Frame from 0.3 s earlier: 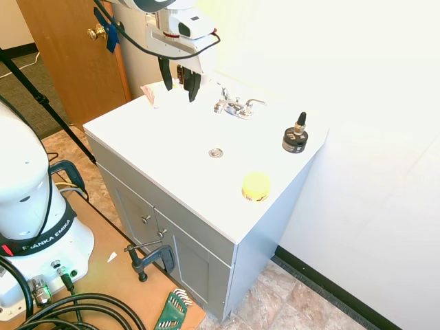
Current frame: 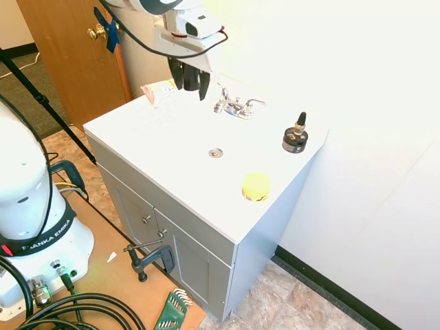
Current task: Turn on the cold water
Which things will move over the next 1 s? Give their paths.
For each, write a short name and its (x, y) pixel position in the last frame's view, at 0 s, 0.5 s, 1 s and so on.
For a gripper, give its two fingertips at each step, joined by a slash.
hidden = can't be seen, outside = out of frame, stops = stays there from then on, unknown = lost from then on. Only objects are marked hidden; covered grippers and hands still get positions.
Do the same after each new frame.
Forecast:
gripper: (199, 96)/(178, 85) (258, 96)/(240, 88) (275, 97)/(259, 90)

